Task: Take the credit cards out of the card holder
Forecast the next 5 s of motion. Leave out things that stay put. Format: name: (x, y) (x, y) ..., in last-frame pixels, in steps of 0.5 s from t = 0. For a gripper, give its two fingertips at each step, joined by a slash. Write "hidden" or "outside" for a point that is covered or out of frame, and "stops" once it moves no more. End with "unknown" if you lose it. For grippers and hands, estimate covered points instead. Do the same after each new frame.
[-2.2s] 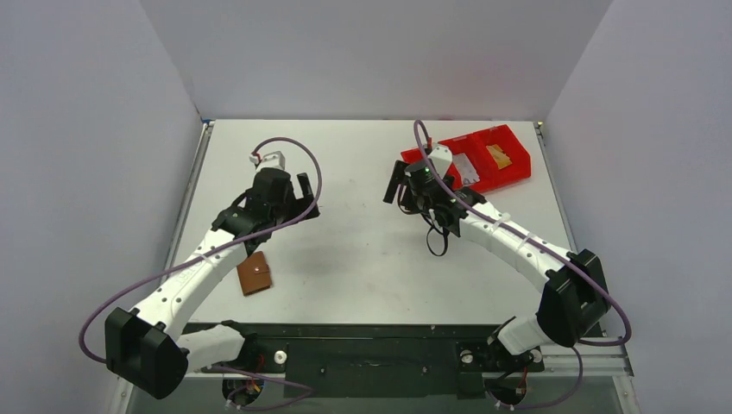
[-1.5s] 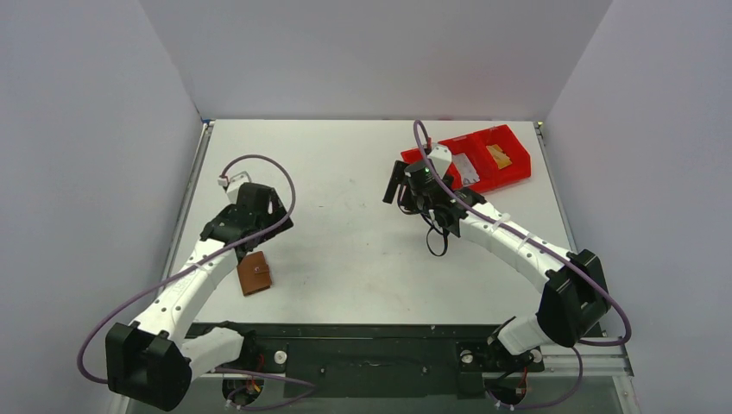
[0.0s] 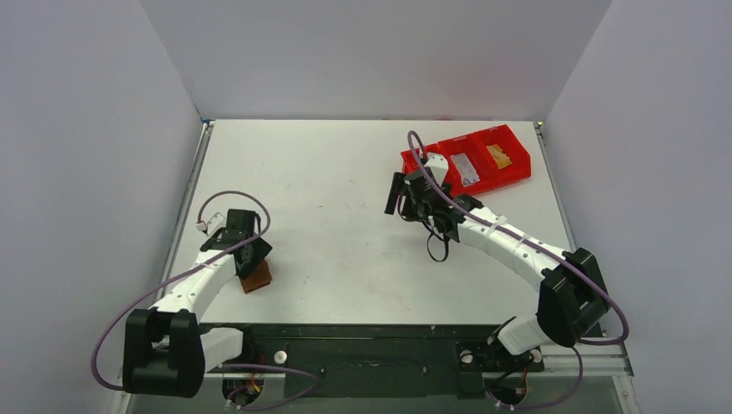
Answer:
brown leather card holder: (254, 273) (265, 264) (289, 258) (323, 258) (339, 255) (349, 253) (349, 253) (349, 253) (349, 252) (353, 249) (359, 245)
robot's left gripper: (252, 268)/(264, 255) (258, 259)/(258, 259) (296, 253)/(296, 253) (336, 248)/(336, 248) (353, 239)/(353, 239) (356, 244)/(365, 239) (320, 244)/(328, 237) (319, 252)/(326, 246) stops
robot's right gripper: (390, 204)/(420, 211) (389, 209)/(419, 216) (382, 217)/(411, 222) (382, 218)/(411, 223) (377, 227)/(404, 231) (370, 237)/(396, 240) (346, 247)/(372, 245) (352, 251)/(373, 248) (360, 248)/(367, 247) (367, 242)/(367, 242) (365, 229)/(365, 229)

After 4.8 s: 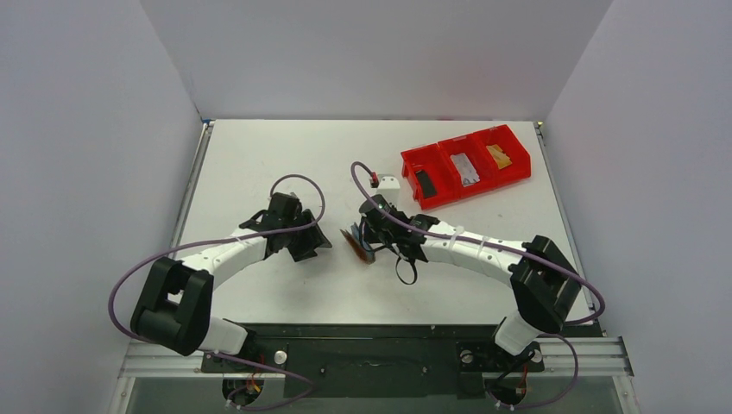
robot's left gripper: (318, 253)/(329, 245) (322, 249)/(332, 243) (333, 252)/(341, 248) (341, 249)/(348, 247) (344, 251)/(350, 249) (343, 253)/(348, 251) (335, 250)/(341, 247) (325, 253)/(332, 249) stops
robot's right gripper: (366, 228)/(366, 228) (375, 228)/(375, 228) (404, 249)/(404, 249) (402, 247)/(402, 247) (400, 246)/(400, 246) (381, 220)/(399, 221) (350, 234)/(367, 233) (346, 250)/(369, 247) (343, 251)/(367, 246) (349, 251)/(365, 247) (346, 250)/(360, 248)

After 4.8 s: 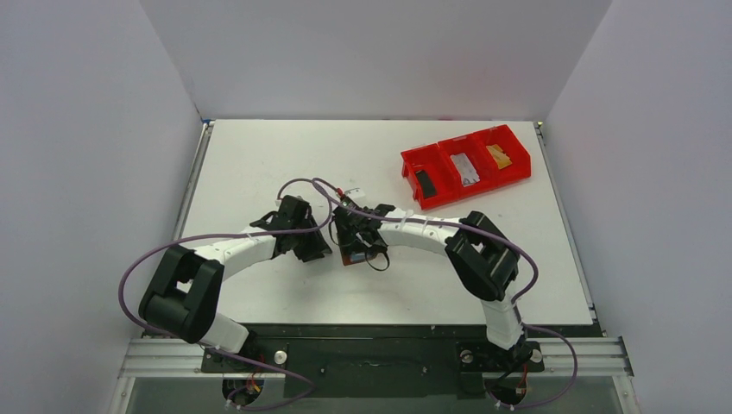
robot's left gripper: (325, 254)/(330, 251) (331, 249)/(337, 246) (333, 244)/(339, 241) (335, 243)/(341, 240) (337, 242)/(339, 241) (337, 255)/(339, 254) (340, 255)/(341, 255) (346, 245)/(349, 244) (346, 250)/(347, 249) stops
robot's right gripper: (348, 251)/(363, 247) (339, 248)/(351, 250) (341, 243)/(349, 249) (341, 243)/(347, 249) (343, 243)/(348, 249) (347, 243)/(357, 249) (362, 250)/(373, 254) (373, 248)/(385, 251) (372, 249)/(373, 249) (374, 242)/(374, 242) (374, 243)/(375, 243)

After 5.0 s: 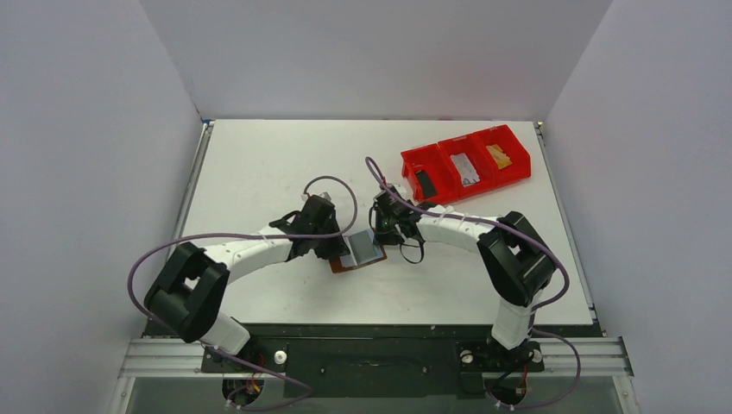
robot's left gripper: (347, 252)/(348, 251) (337, 255)/(339, 255) (340, 253)/(341, 253) (341, 252)/(341, 252) (341, 252)/(342, 252) (342, 252)/(342, 252) (342, 252)/(343, 252) (342, 252)/(343, 251) (321, 251)/(325, 249) (320, 248)/(324, 247) (333, 253)/(335, 252)
robot's right gripper: (374, 243)/(375, 243) (370, 242)/(374, 242) (366, 243)/(372, 244) (365, 244)/(374, 245) (367, 242)/(376, 243) (368, 243)/(376, 244) (363, 246)/(372, 247) (356, 249)/(365, 249) (335, 243)/(344, 245) (336, 239)/(345, 241) (347, 242)/(354, 244)

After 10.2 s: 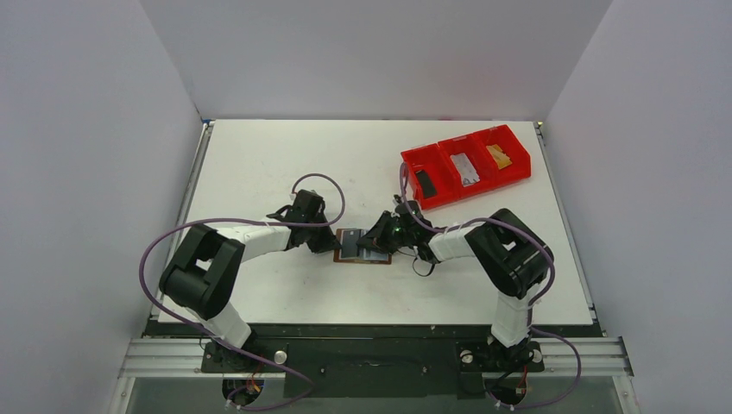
black credit card: (351, 244) (356, 244) (359, 244) (358, 244) (355, 244) (355, 244) (355, 244) (359, 244) (367, 244) (375, 244) (380, 244)
robot's right gripper: (358, 243)/(358, 243) (364, 243)/(364, 243) (367, 244)/(367, 244) (371, 243)/(371, 243) (367, 242)/(369, 244) (362, 248)/(363, 249) (362, 248)/(362, 248) (368, 248)/(368, 248) (374, 248)/(374, 248) (383, 248)/(383, 248) (387, 247)/(387, 247)

